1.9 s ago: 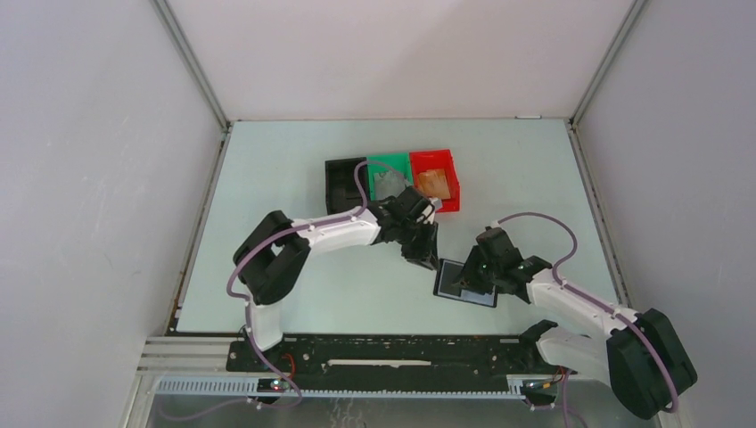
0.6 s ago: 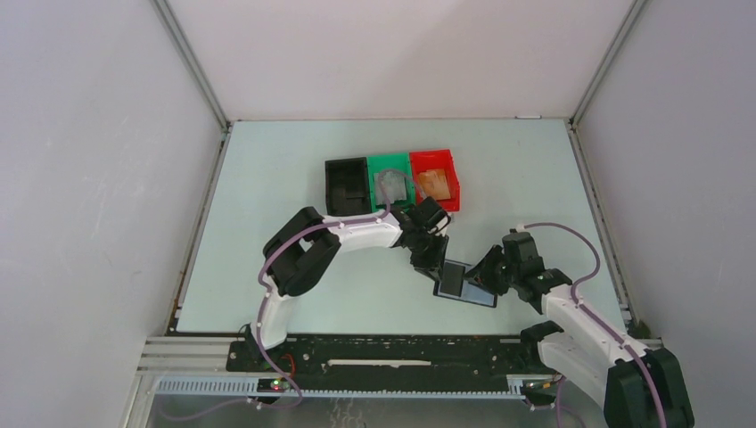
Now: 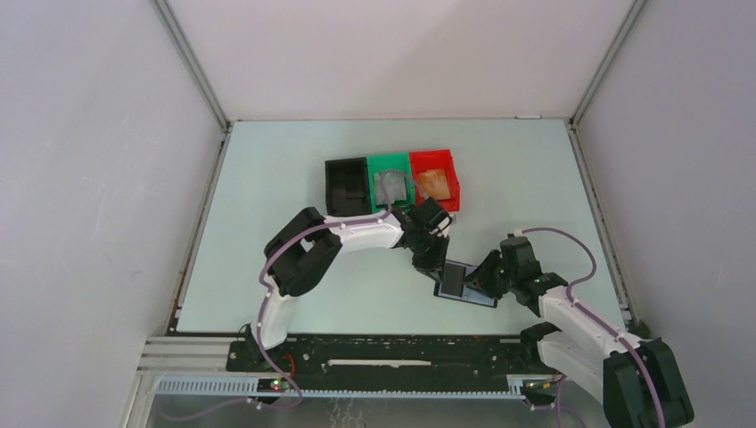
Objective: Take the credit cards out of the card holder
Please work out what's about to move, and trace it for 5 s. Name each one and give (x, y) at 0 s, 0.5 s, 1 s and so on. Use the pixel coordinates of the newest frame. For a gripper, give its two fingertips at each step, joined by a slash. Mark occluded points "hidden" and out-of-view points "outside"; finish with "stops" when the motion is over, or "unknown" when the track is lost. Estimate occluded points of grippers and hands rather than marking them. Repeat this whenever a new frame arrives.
robot's right gripper: (463, 281)/(467, 284) (466, 279)/(469, 282) (466, 281)/(468, 283) (468, 282)/(470, 284) (469, 281)/(472, 284) (469, 283)/(471, 285) (470, 285)/(470, 285) (476, 285)/(476, 285) (479, 290)/(479, 290) stops

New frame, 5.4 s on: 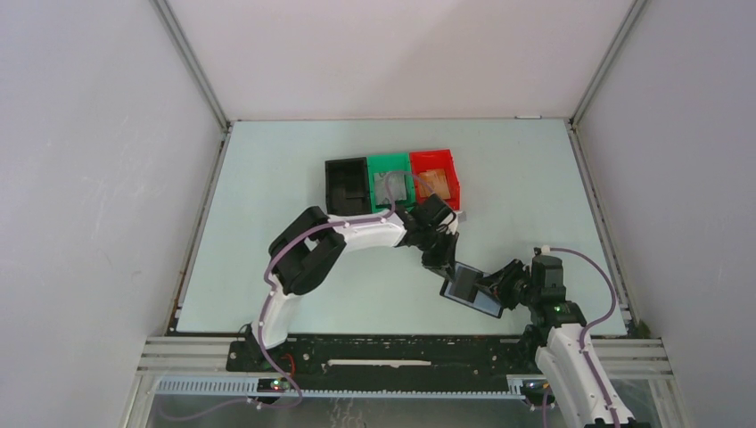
black credit card: (465, 284) (465, 284) (466, 284) (476, 286) (485, 282) (476, 270) (458, 257) (458, 252) (397, 197) (350, 197) (348, 202)
robot's left gripper: (455, 279)/(455, 279) (457, 284)/(457, 284) (457, 284)/(457, 284) (457, 281)/(457, 281) (452, 274)/(452, 274) (440, 262)/(455, 260) (455, 261)/(461, 255) (458, 254)/(458, 254) (401, 202)/(401, 202) (340, 186)/(340, 186) (340, 185)/(342, 185)
robot's right gripper: (476, 282)/(481, 288) (476, 281)/(481, 287) (478, 286)/(478, 286) (487, 289)/(487, 289) (497, 282)/(497, 282) (485, 265)/(485, 265) (469, 257)/(469, 257) (468, 252)/(469, 254) (468, 251)/(480, 266) stops

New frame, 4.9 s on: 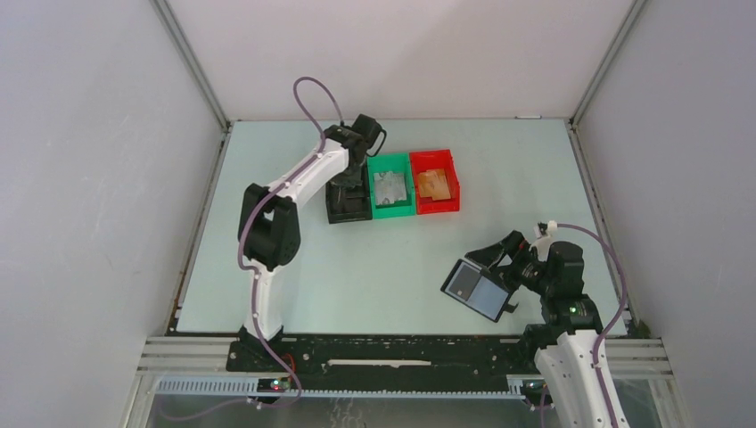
dark grey credit card with chip: (464, 283) (464, 283) (464, 283) (464, 283) (464, 283) (465, 283) (468, 284) (473, 283) (482, 284) (491, 295) (489, 293)
robot's left gripper: (339, 187)/(340, 187) (350, 183)/(353, 183) (389, 208)/(396, 208) (438, 246)/(444, 247) (449, 274)/(455, 274) (455, 276)/(461, 277) (460, 279)/(466, 280) (472, 282)/(477, 281) (486, 285)/(491, 284) (492, 293)/(497, 292) (467, 278)/(472, 276)
robot's right gripper: (468, 255)/(481, 270) (468, 257)/(482, 272) (475, 266)/(489, 281) (477, 282)/(479, 284) (486, 285)/(486, 285) (486, 284)/(486, 284) (485, 284)/(485, 284) (485, 284)/(485, 284) (502, 284)/(502, 285) (515, 278)/(517, 281) (505, 294)/(508, 298)

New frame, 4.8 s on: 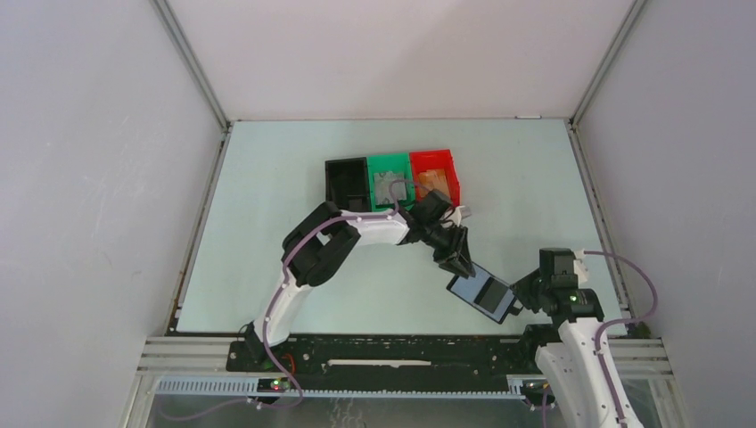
dark grey credit card with chip: (493, 296) (482, 289) (480, 287) (480, 287) (480, 287) (480, 287) (480, 287) (474, 282) (445, 258) (387, 202) (369, 199)
robot's left gripper: (470, 277)/(475, 276) (461, 282)/(466, 281) (463, 280)/(468, 279) (470, 286)/(475, 285) (468, 287)/(472, 286) (467, 285)/(471, 285) (471, 284)/(473, 284) (465, 280)/(465, 280) (444, 257)/(444, 257) (374, 195)/(374, 195) (339, 179)/(339, 179)
robot's right gripper: (513, 287)/(516, 292) (492, 286)/(495, 290) stops

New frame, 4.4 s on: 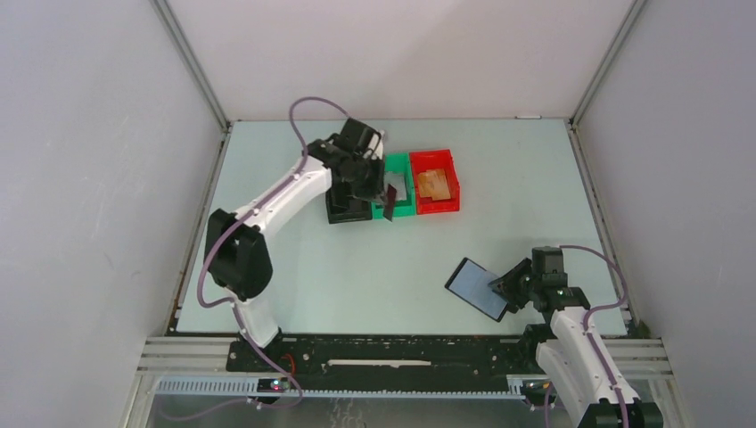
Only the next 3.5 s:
dark grey credit card with chip: (390, 202) (372, 200) (354, 197) (348, 200) (348, 200) hidden hidden hidden
robot's left gripper: (386, 202)/(386, 202) (341, 174)/(341, 174) (336, 184)/(336, 184) (339, 185)/(340, 185) (341, 180)/(350, 182) (376, 199)/(386, 200) (389, 235)/(399, 238) (323, 183)/(339, 186)
robot's right gripper: (491, 285)/(494, 289) (491, 285)/(494, 289) (490, 285)/(493, 289) (489, 284)/(493, 289) (490, 284)/(493, 289) (495, 286)/(499, 291) (510, 238)/(529, 259) (564, 188)/(598, 212)

